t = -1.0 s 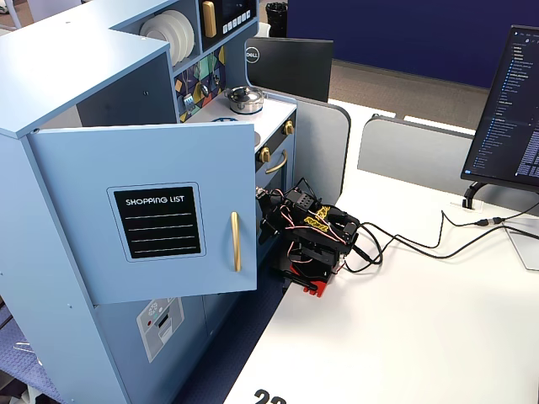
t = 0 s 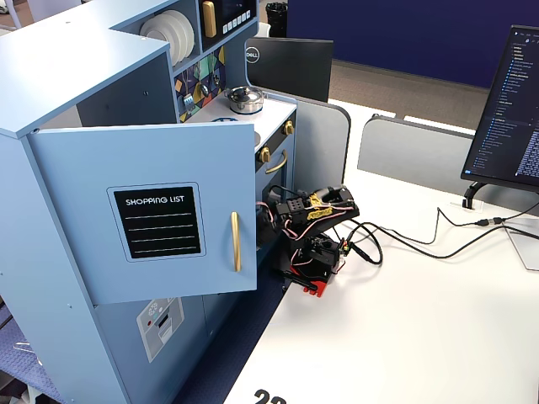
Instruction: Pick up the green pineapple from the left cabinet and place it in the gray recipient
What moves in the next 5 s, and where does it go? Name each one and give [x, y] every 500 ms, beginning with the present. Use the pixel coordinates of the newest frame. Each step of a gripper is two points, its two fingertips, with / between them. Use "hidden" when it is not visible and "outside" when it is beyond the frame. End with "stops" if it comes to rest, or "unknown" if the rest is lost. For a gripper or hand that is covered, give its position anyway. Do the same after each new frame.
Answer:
green toy pineapple: hidden hidden hidden hidden hidden hidden [217, 127] [195, 131] hidden hidden hidden
black robot gripper: [211, 222]/[211, 231] [198, 209]/[198, 230] [185, 214]/[186, 236] [175, 226]/[174, 237] [184, 210]/[182, 222] [210, 161]/[206, 172] [217, 127]/[210, 137] [201, 129]/[191, 143] [215, 138]/[205, 151] [226, 192]/[222, 199] [227, 214]/[224, 220]

